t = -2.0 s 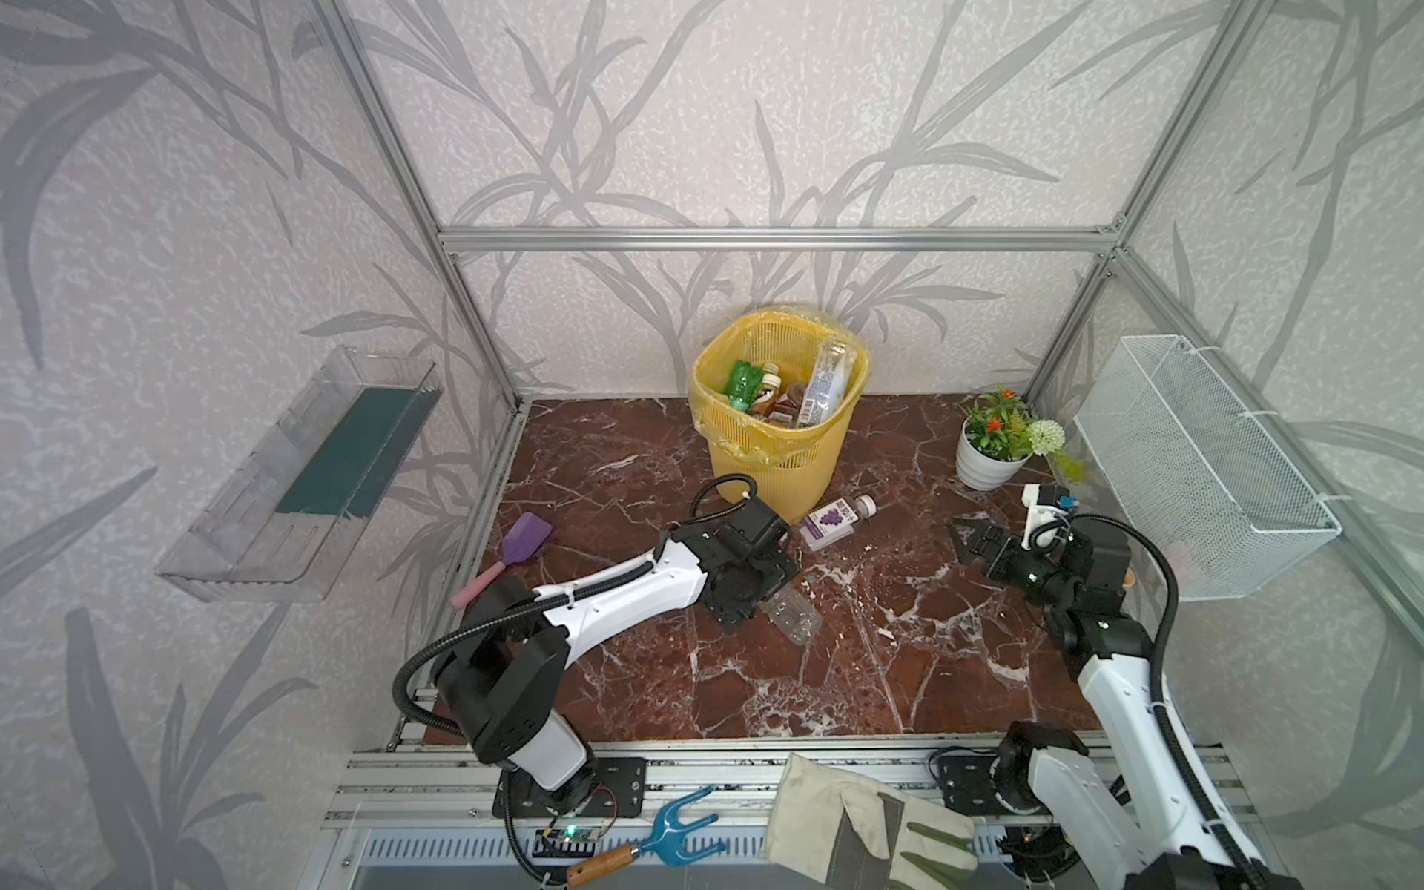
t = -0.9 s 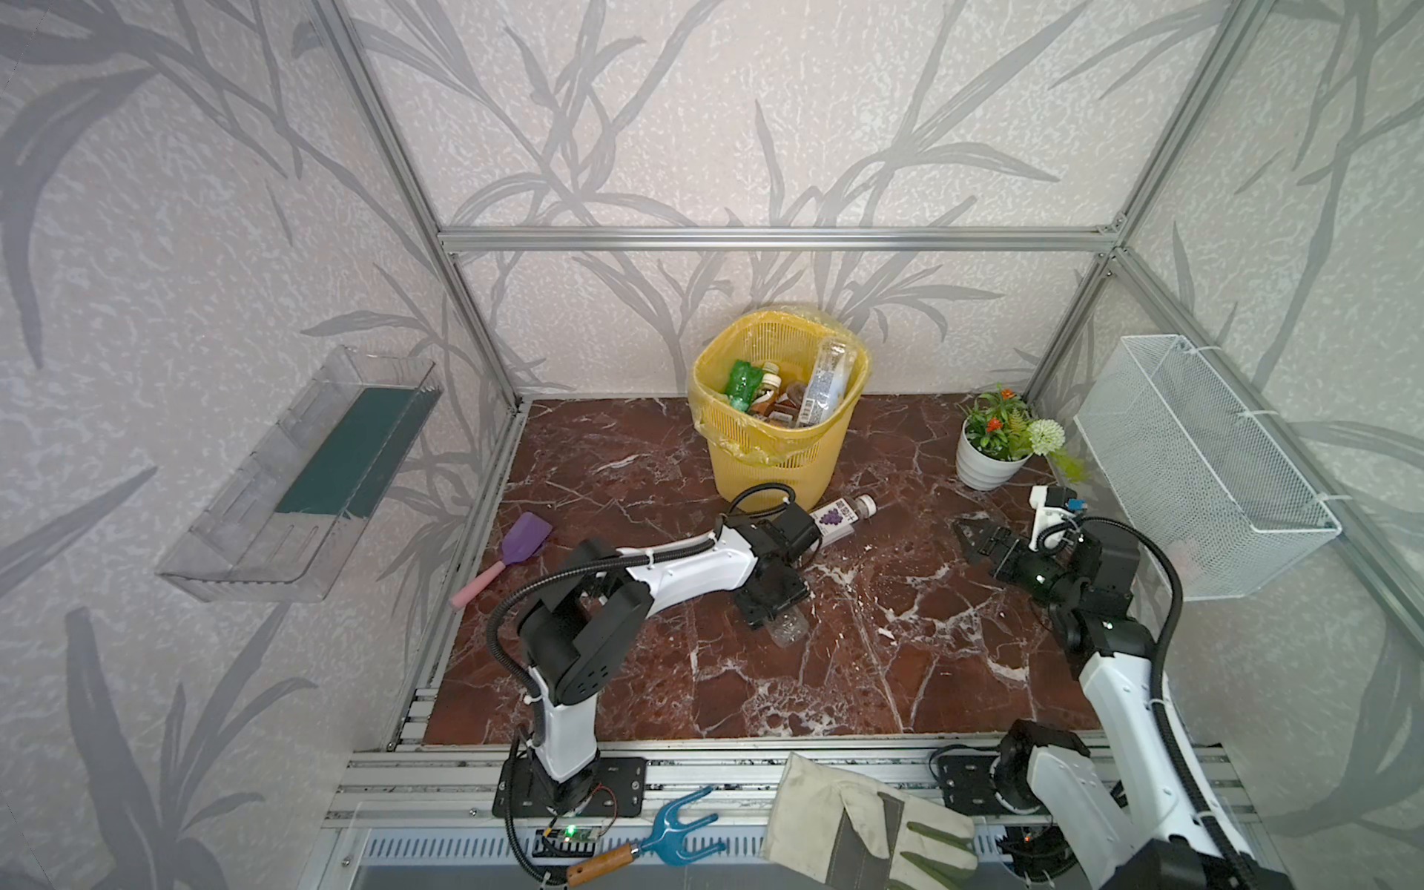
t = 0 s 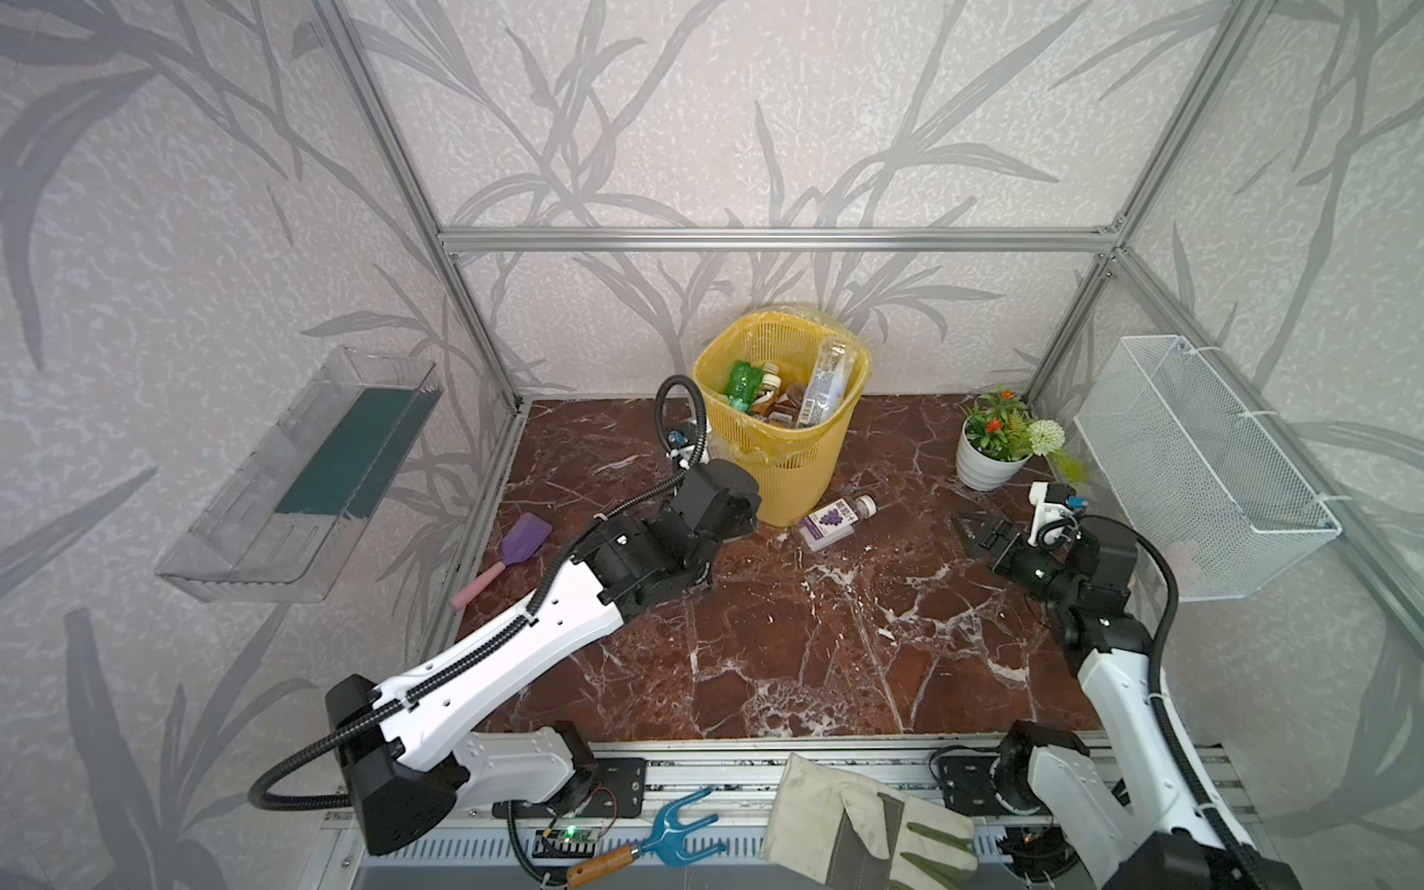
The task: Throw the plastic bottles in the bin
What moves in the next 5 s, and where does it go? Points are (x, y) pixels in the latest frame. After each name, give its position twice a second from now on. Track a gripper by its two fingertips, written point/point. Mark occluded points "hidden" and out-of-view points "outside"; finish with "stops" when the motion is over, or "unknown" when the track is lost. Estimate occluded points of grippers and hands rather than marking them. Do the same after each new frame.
bottle with purple and white label: (834, 521) (834, 521) (834, 521) (834, 521) (834, 521) (834, 521) (834, 523) (849, 530) (883, 539) stops
robot's left gripper: (708, 491)/(744, 483) (717, 311)/(769, 306) (704, 356)/(768, 359) (656, 379)/(728, 378) (585, 465)/(656, 449) (564, 522)/(628, 498) (561, 536)/(622, 509) stops
robot's right gripper: (953, 515)/(985, 533) (952, 513)/(984, 530) (956, 507)/(990, 524) (954, 509)/(985, 530) (893, 513)/(921, 541) (851, 507)/(882, 538) (831, 503)/(863, 528) (841, 513)/(867, 524) (895, 534)/(931, 546) (868, 518)/(914, 543) (863, 528)/(909, 553)

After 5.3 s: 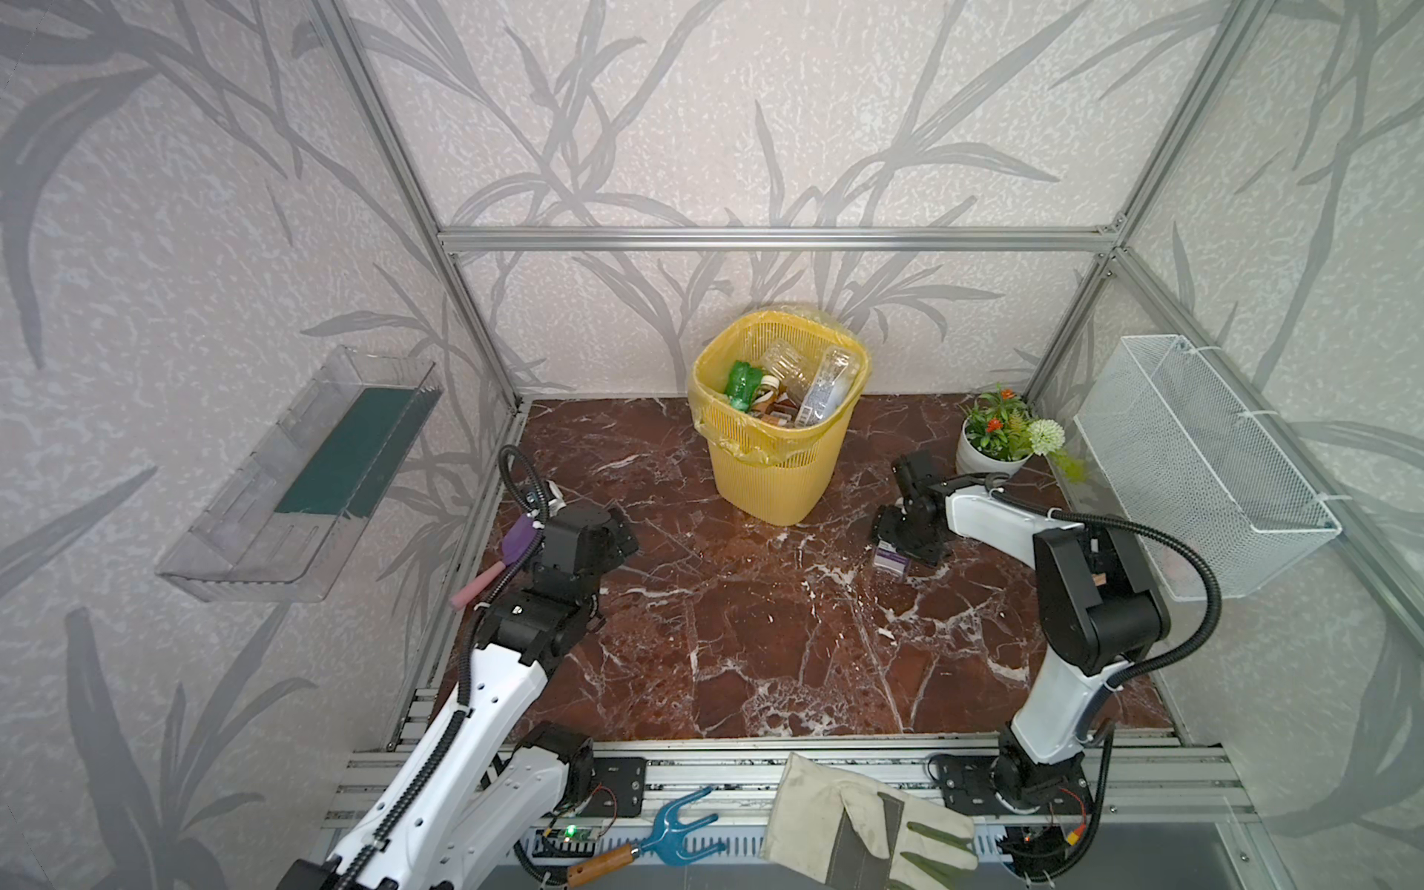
bottle with purple and white label: (894, 545) (919, 502) (893, 443) (783, 387) (758, 388) stops
robot's left gripper: (555, 546)/(612, 515) (555, 548)/(611, 515) (564, 558)/(617, 524) (564, 567)/(618, 533) (564, 567)/(618, 532) (529, 552)/(588, 520) (511, 539)/(572, 511) (507, 539)/(567, 511) (531, 530)/(588, 509) (535, 532)/(592, 514) (545, 532)/(600, 518)
robot's right gripper: (874, 539)/(912, 556) (890, 509)/(922, 523) (907, 429)/(927, 446) (787, 316)/(815, 330) (833, 330)/(873, 344) (900, 498)/(957, 489) (910, 502)/(967, 496) (910, 530)/(965, 523) (908, 520)/(962, 513) stops

